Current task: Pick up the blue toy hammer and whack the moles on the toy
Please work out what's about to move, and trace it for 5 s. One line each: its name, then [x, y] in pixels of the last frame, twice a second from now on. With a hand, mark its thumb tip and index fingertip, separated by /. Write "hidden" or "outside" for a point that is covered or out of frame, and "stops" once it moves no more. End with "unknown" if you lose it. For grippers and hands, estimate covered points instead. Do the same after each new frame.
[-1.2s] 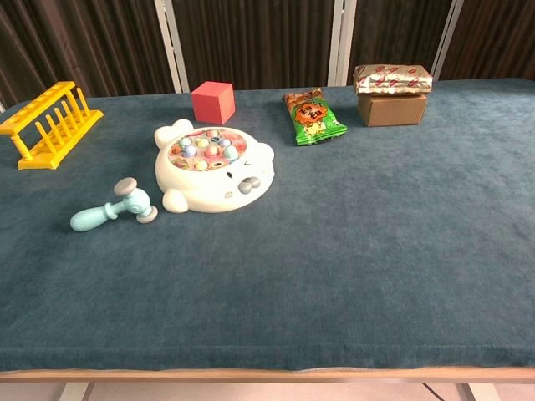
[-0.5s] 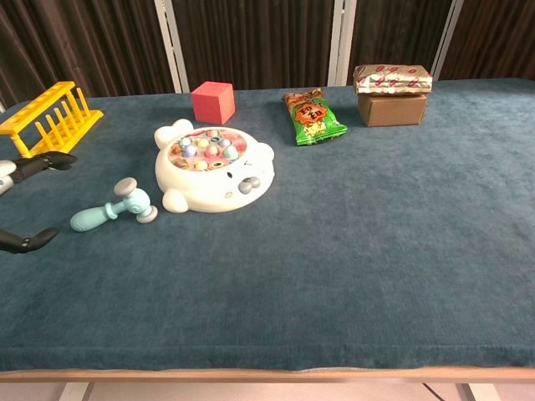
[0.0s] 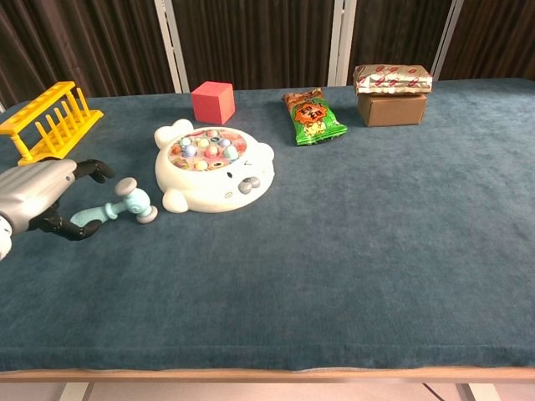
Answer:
blue toy hammer: [116, 207] [116, 207] [116, 207] [116, 207] [116, 207] [117, 207] [118, 205] [115, 202] [115, 193] [111, 171] [116, 136]
left robot hand: [100, 222]/[113, 175] [116, 221]/[119, 189] [120, 220]/[118, 196] [120, 216]/[115, 197] [123, 216]/[116, 199] [123, 215]/[117, 199] [123, 214]/[117, 199] [120, 209]/[113, 196] [120, 199]/[111, 187] [114, 177]/[106, 167] [120, 143]/[111, 133]

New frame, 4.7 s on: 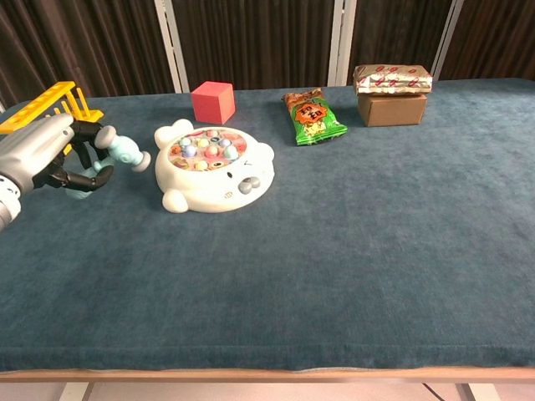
blue toy hammer: [110, 161] [120, 119] [161, 124] [163, 134] [170, 138] [180, 139] [177, 140] [141, 153] [96, 197] [98, 209] [95, 210]
left robot hand: [111, 167]/[104, 157] [126, 126]/[116, 116] [167, 128]/[158, 119] [171, 139]/[162, 129] [178, 143]/[170, 133] [188, 143]/[179, 134] [185, 144]/[175, 134] [148, 157]/[139, 148] [103, 203]/[95, 192] [104, 215]/[97, 204] [99, 218]/[96, 204]

